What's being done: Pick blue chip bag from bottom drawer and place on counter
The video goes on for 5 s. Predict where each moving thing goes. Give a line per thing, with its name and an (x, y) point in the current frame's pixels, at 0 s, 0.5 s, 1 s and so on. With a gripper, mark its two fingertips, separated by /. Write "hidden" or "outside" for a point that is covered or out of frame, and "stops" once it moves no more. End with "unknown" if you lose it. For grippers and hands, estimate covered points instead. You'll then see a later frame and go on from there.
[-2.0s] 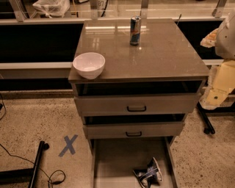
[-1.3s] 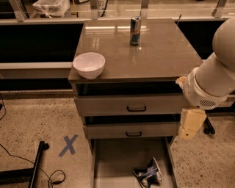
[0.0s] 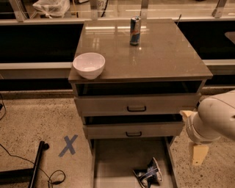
blue chip bag: (149, 174) (149, 174) (149, 174) (149, 174) (149, 174) (149, 174) (149, 174) (148, 174) (147, 174) (147, 173) (145, 166)
robot gripper with yellow fingers: (181, 112)/(196, 164) (178, 122)/(194, 170) (173, 133)/(188, 178) (170, 139)/(186, 183) (162, 143)/(177, 183) (152, 147)/(165, 182) (146, 152)/(158, 185) (142, 158)/(153, 185) (142, 165)/(148, 179) (142, 169)/(144, 174) (141, 162)/(143, 166)

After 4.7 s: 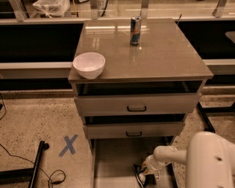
blue chip bag: (146, 172) (147, 163) (150, 157) (161, 152) (169, 134) (173, 117) (175, 109) (174, 97) (175, 75) (174, 60) (169, 57)
robot gripper with yellow fingers: (141, 169)/(144, 173) (144, 160)/(145, 165) (150, 155)/(152, 160) (163, 149)/(164, 156) (171, 131)/(173, 138) (175, 113)/(177, 121) (177, 106)/(178, 113) (176, 93)/(177, 101) (176, 71)/(177, 79) (173, 54)/(175, 62) (166, 49)/(168, 55)

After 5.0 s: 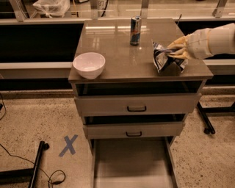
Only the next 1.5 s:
robot gripper with yellow fingers: (166, 49)/(168, 55) (166, 49)/(168, 56) (169, 38)/(169, 63) (171, 26)/(171, 70)

